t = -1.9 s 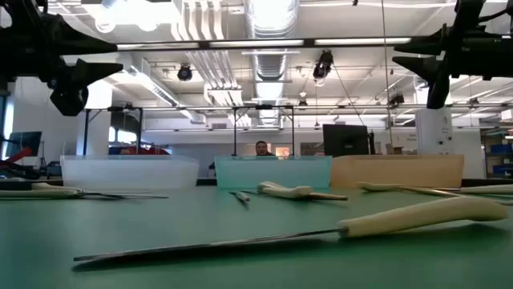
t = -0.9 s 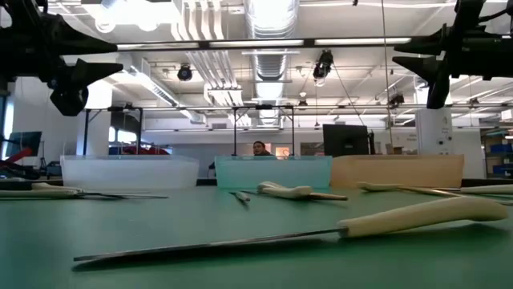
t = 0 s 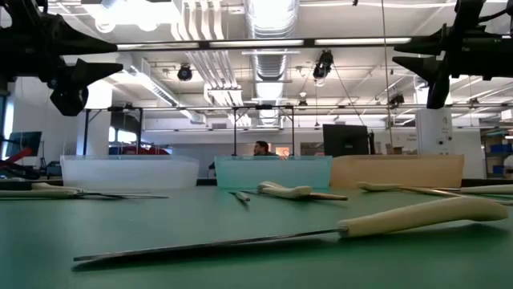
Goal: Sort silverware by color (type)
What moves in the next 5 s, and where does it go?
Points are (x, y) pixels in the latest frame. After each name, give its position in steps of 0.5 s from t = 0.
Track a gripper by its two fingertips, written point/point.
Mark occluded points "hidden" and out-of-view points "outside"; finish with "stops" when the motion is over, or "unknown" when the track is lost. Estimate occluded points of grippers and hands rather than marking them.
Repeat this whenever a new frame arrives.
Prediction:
robot's left gripper: (122, 66)/(117, 51) (122, 67)/(117, 51) (122, 72)/(118, 58) (121, 53)/(114, 36) (145, 1)/outside (169, 16)/(176, 4) (199, 9)/outside (227, 4)/outside (200, 76)/(209, 75) (218, 144)/(226, 145) (242, 147)/(251, 145)

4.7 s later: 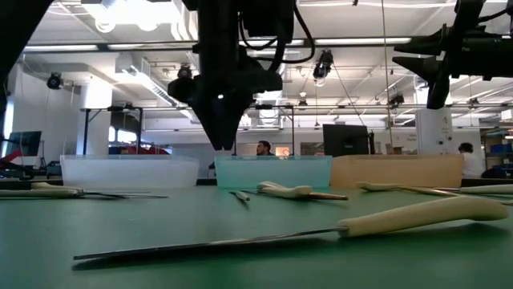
slim silver metal knife: (240, 196) (240, 196) (240, 196) (240, 196) (240, 196) (232, 188) (194, 146) (157, 104) (117, 115) (117, 143) hidden
robot's left gripper: (219, 148)/(226, 149) (248, 145)/(258, 143) (246, 151)/(267, 146) (231, 180)/(253, 178) (222, 209)/(243, 210) (226, 220)/(227, 220) (236, 114)/(236, 114) (171, 93)/(172, 93) (103, 117)/(103, 117) (114, 139)/(114, 141) (120, 143)/(122, 146)
robot's right gripper: (395, 54)/(394, 62) (395, 54)/(394, 62) (395, 54)/(394, 62) (395, 54)/(394, 62) (395, 54)/(394, 62) (395, 54)/(394, 62) (395, 54)/(394, 62) (393, 62)/(393, 70) stops

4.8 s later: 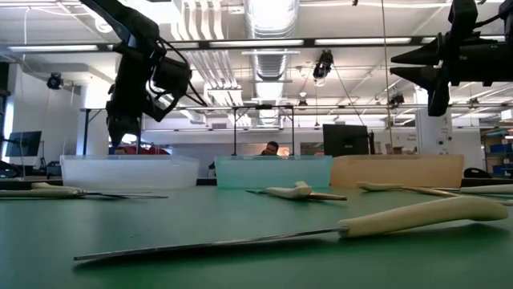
robot's left gripper: (115, 142)/(115, 145) (131, 114)/(132, 112) (34, 106)/(27, 103) outside outside outside (58, 158)/(52, 160) (30, 178)/(22, 180) (39, 182)/(31, 185) (38, 183)/(28, 185) (33, 185)/(23, 188)

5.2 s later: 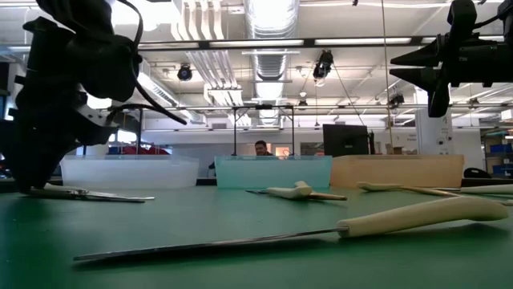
cream-handled table knife: (80, 195) (88, 193) (99, 184) (237, 96) (304, 86) (283, 131) hidden hidden hidden hidden hidden
robot's left gripper: (36, 189)/(26, 192) (24, 202)/(14, 206) (35, 190)/(34, 190) (196, 115)/(196, 115) (276, 114)/(276, 114) (253, 147)/(253, 147) (240, 144)/(241, 146) (227, 103)/(228, 103) (103, 109)/(104, 108) (42, 139)/(40, 138) (42, 173)/(39, 173)

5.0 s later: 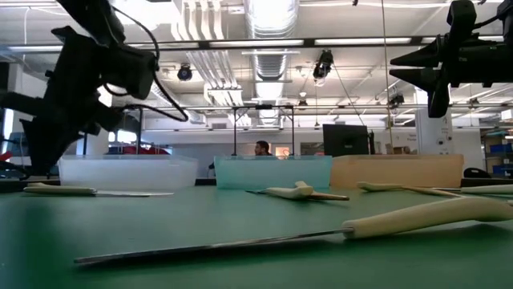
cream-handled serrated knife: (84, 190) (84, 190) (84, 190) (86, 190) (91, 190) (101, 190) (104, 189) (104, 189) (104, 189) (103, 189) (106, 186)
robot's left gripper: (42, 173)/(39, 173) (34, 186)/(30, 188) (24, 193)/(20, 195) (46, 194)/(42, 195) (55, 198)/(54, 198) (71, 194)/(71, 194) (97, 181)/(97, 181) (115, 169)/(115, 169) (78, 175)/(69, 175) (79, 184)/(71, 185) (72, 194)/(65, 196)

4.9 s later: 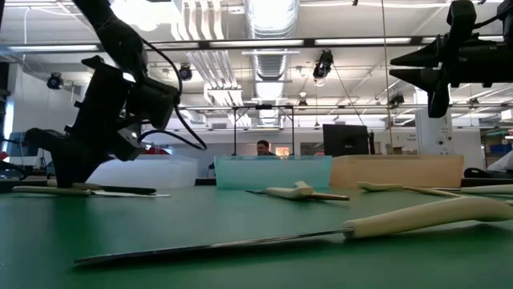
cream-handled serrated knife: (101, 188) (126, 180) (196, 111) (241, 52) (249, 71) (255, 103) (276, 112) (297, 108) (323, 77) (349, 45) (350, 42)
robot's left gripper: (73, 194)/(64, 196) (78, 192)/(76, 192) (170, 133)/(169, 133) (230, 68)/(230, 68) (227, 86)/(228, 85) (239, 124)/(240, 123) (269, 126)/(270, 125) (283, 129)/(284, 129) (316, 94)/(317, 93) (344, 72)/(344, 70) (352, 65)/(352, 63)

